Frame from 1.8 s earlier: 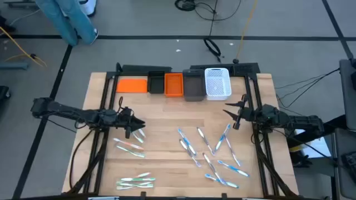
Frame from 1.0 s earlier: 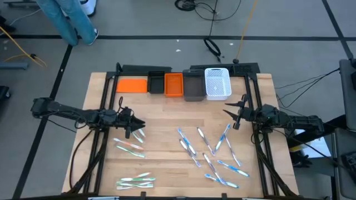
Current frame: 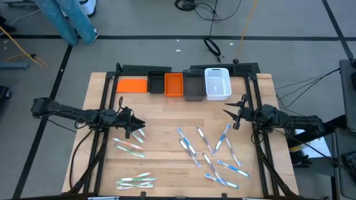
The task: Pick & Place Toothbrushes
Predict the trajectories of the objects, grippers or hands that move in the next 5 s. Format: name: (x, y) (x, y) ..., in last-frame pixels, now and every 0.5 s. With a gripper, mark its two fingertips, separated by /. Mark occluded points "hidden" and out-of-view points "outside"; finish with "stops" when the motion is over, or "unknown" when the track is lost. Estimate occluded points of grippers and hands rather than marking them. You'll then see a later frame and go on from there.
robot's left gripper: (145, 123)/(145, 126) (145, 123)/(145, 126) (145, 123)/(145, 127) (146, 119)/(146, 122) (145, 112)/(146, 116) stops
robot's right gripper: (223, 110)/(224, 105) (223, 110)/(224, 105) (223, 110)/(224, 105) (222, 114)/(222, 110) (216, 123)/(216, 118) (218, 131)/(218, 128) (228, 143)/(228, 141) stops

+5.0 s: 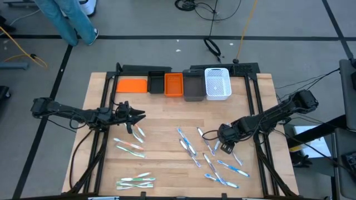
purple and white toothbrush: (233, 152) (232, 152) (235, 148) (235, 149) (221, 143) (204, 130) (195, 114) (190, 111) (187, 111) stops
robot's left gripper: (145, 113)/(146, 116) (145, 113)/(146, 116) (145, 113)/(146, 116) (145, 112)/(146, 116) (145, 112)/(146, 115) (145, 111)/(145, 114) (144, 108)/(144, 111) (150, 108)/(151, 111) (172, 113)/(173, 117) (180, 113)/(181, 119) (181, 110)/(182, 119)
robot's right gripper: (227, 144)/(230, 140) (225, 143)/(227, 140) (226, 141)/(226, 141) (225, 142)/(226, 142) (212, 137)/(212, 136) (199, 123)/(199, 123) (193, 109)/(193, 108) (188, 106)/(188, 106) (183, 107)/(184, 107) stops

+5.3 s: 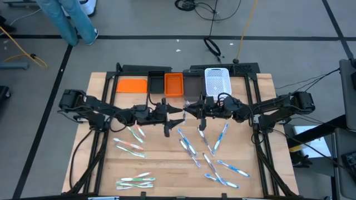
purple and white toothbrush: (185, 112) (185, 112) (185, 112) (185, 112) (185, 111) (185, 112) (185, 113) (180, 107) (170, 95) (162, 84) (157, 74)
robot's left gripper: (184, 110)/(185, 119) (184, 110)/(186, 119) (192, 113)/(193, 122) (192, 113)/(193, 122) (192, 117)/(192, 118) (192, 117)/(192, 117) (192, 117)/(192, 118) (190, 113)/(190, 113) (173, 97)/(173, 98) (164, 82)/(164, 83) (160, 78)/(160, 78)
robot's right gripper: (183, 108)/(184, 107) (183, 108)/(184, 107) (183, 108)/(184, 107) (183, 108)/(184, 107) (183, 108)/(183, 108) (183, 109)/(183, 107) (183, 113)/(184, 105) (183, 114)/(184, 105) (183, 114)/(183, 106) (183, 118)/(183, 109) (184, 121)/(183, 113)

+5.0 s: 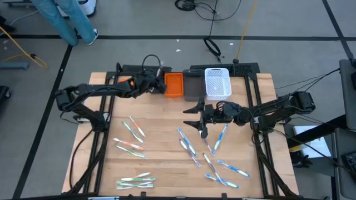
robot's left gripper: (160, 78)/(160, 78) (158, 76)/(159, 76) (158, 76)/(158, 77) (158, 77)/(158, 77) (156, 77)/(159, 78) (158, 78)/(161, 79) (160, 95)/(162, 98) (141, 118)/(141, 122) (138, 123)/(137, 127) (138, 126)/(137, 129) (138, 128)/(137, 131)

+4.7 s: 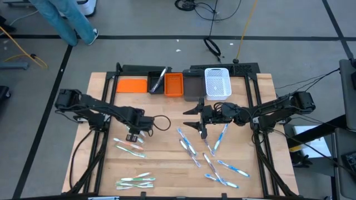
orange and white toothbrush: (137, 126) (137, 126) hidden hidden hidden hidden (173, 114) (177, 114) (182, 114) (189, 109) (197, 102)
robot's left gripper: (138, 126)/(137, 130) (138, 127)/(137, 130) (139, 129)/(139, 129) (147, 126)/(147, 127) (158, 123)/(158, 123) (168, 114)/(168, 115) (177, 115)/(177, 115) (184, 116)/(184, 117) (186, 116)/(186, 117) (186, 116)/(186, 117) (183, 111)/(184, 119)
robot's right gripper: (183, 122)/(183, 114) (183, 122)/(183, 114) (183, 122)/(183, 114) (183, 122)/(183, 114) (183, 123)/(183, 115) (183, 123)/(183, 114) (183, 121)/(183, 112) (183, 118)/(184, 110) (183, 115)/(183, 114) (183, 115)/(183, 114) (190, 108)/(190, 107)

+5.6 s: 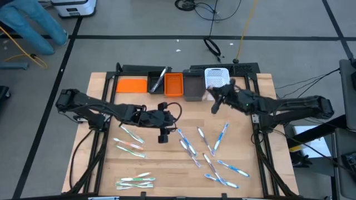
orange and white toothbrush: (207, 92) (213, 84) (217, 81) (217, 81) (217, 82) (217, 83) (217, 85) stops
robot's right gripper: (208, 88)/(208, 87) (216, 76)/(217, 76) (216, 76)/(216, 75) (216, 78)/(217, 78) (215, 79)/(217, 79) (216, 78)/(219, 77) (215, 79)/(221, 76) (210, 84)/(214, 81) (205, 111)/(206, 106) (214, 135)/(217, 131) (219, 139)/(224, 136)

